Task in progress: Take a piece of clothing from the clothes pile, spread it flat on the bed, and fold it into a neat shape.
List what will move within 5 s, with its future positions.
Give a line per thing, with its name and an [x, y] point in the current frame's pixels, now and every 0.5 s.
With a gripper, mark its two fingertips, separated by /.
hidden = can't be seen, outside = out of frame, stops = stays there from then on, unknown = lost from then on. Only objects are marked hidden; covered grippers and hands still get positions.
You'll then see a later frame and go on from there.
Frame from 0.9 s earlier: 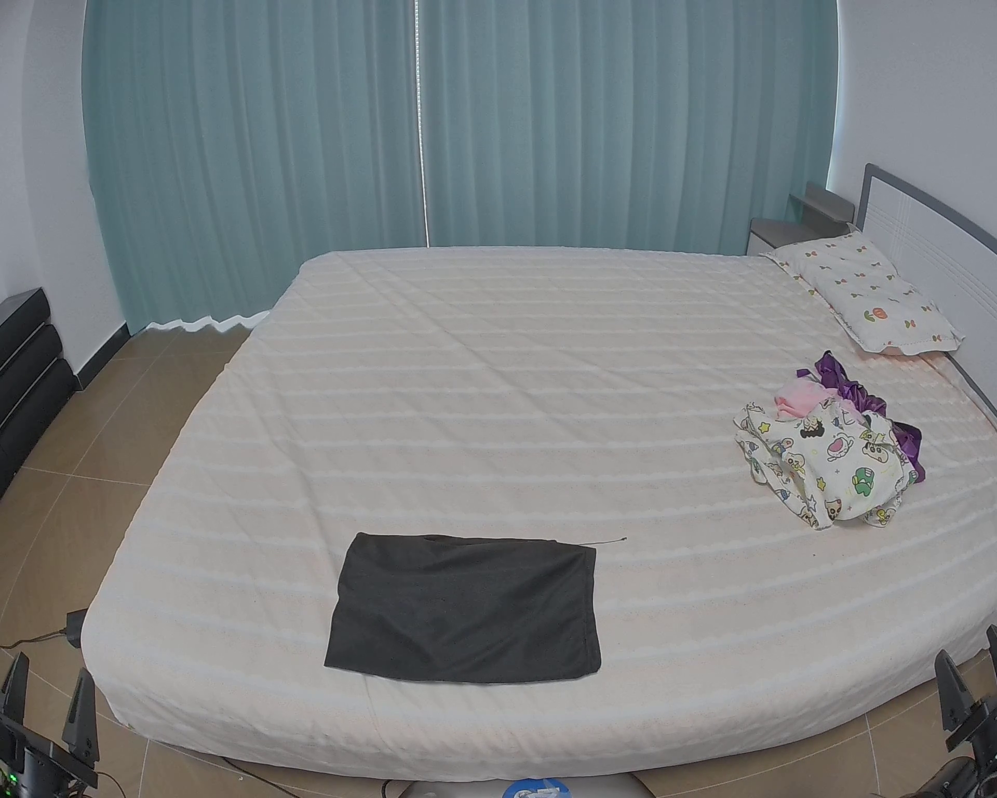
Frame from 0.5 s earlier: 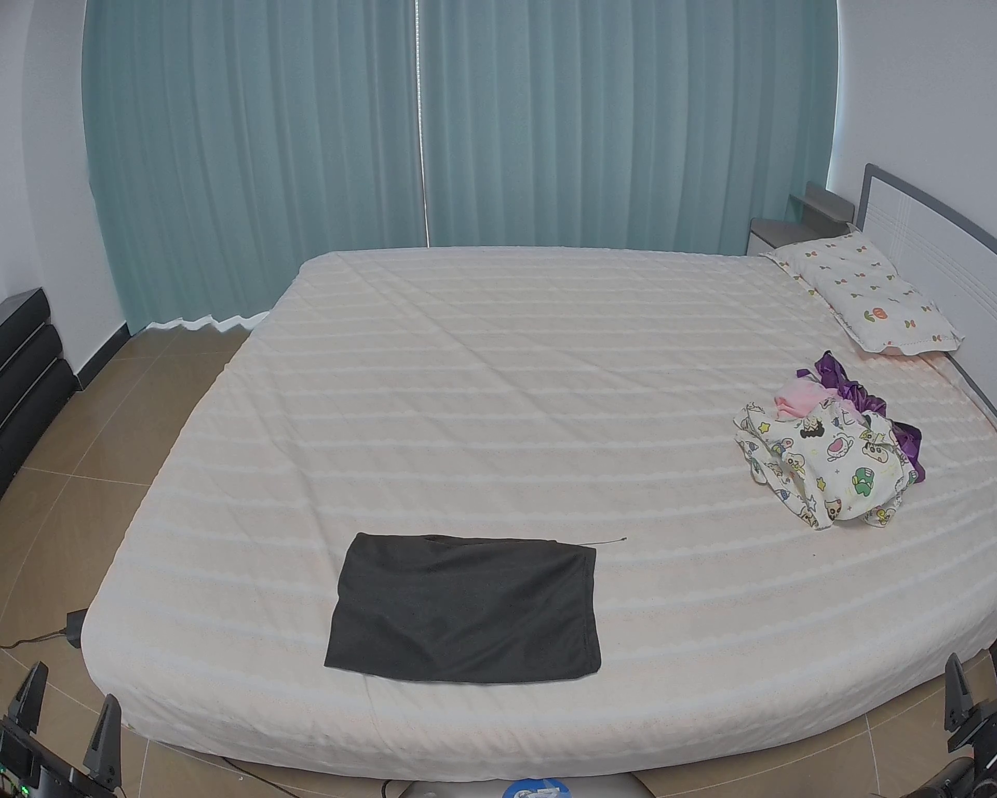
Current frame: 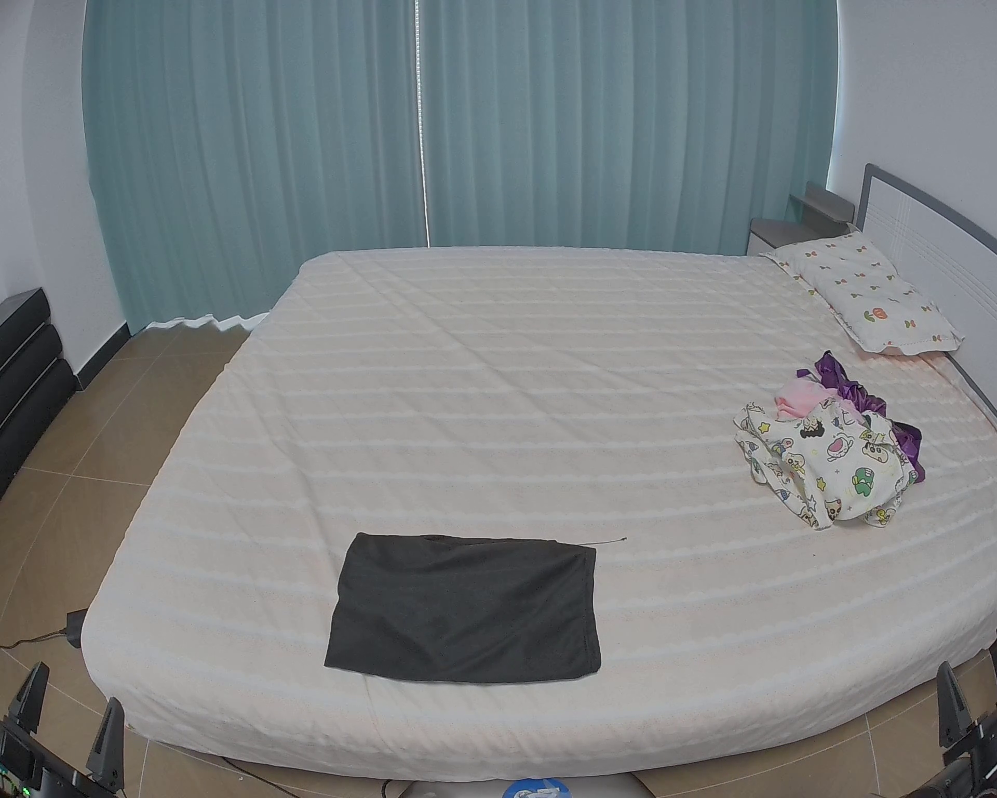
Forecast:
robot's right gripper: [947, 661]/outside [937, 676]/[989, 627] [943, 669]/[994, 624] [933, 676]/[987, 638] stops

